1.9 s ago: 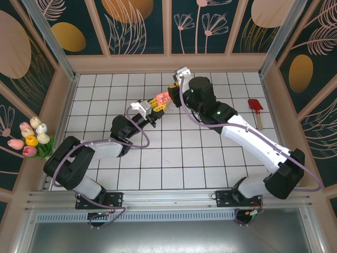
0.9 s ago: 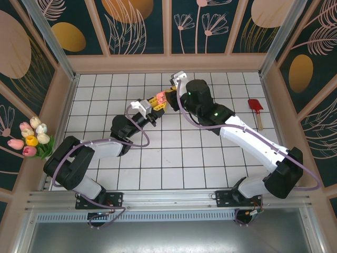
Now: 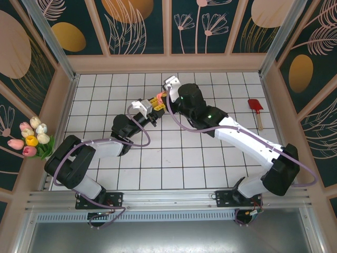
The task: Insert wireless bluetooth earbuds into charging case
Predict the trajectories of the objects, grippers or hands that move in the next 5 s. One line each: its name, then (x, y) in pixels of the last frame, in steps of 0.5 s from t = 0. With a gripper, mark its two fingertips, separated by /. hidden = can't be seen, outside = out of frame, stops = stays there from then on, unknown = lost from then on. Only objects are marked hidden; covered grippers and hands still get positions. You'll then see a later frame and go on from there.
robot's right gripper: (164, 94)/(167, 92) (164, 95)/(169, 91) (164, 95)/(171, 90) (163, 95)/(171, 90) (162, 92)/(171, 86) (171, 74)/(181, 71) (182, 80)/(188, 81) (179, 92)/(183, 94) (173, 95)/(176, 96) (170, 95)/(173, 95) (168, 94)/(171, 95)

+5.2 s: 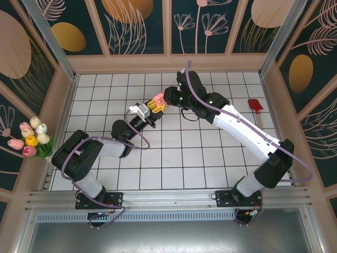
robot's right gripper: (165, 93)/(169, 94) (168, 93)/(172, 93) (165, 90)/(172, 90) (164, 98)/(175, 96) (167, 101)/(177, 99) (172, 99)/(181, 98) (177, 94)/(184, 93) (174, 95)/(180, 95) (168, 97)/(174, 96) (177, 93)/(185, 92) (170, 81)/(177, 81)

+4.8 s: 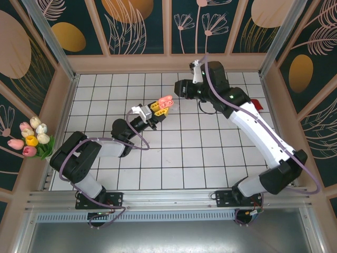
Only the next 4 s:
pink earbud charging case: (166, 102) (168, 102) (172, 103) (175, 108) (175, 121) stops
robot's left gripper: (165, 103)/(167, 106) (167, 102)/(170, 106) (170, 101)/(172, 105) (175, 108)/(178, 108) (173, 122)/(176, 122) (158, 120)/(172, 115) (115, 101)/(134, 99) (96, 118)/(116, 117) (91, 116)/(109, 114)
robot's right gripper: (175, 86)/(183, 86) (169, 88)/(175, 88) (188, 95)/(195, 95) (199, 109)/(206, 111) (200, 108)/(206, 111) (200, 104)/(215, 110) (225, 100)/(244, 108) (232, 116)/(251, 121) (227, 118)/(245, 119)

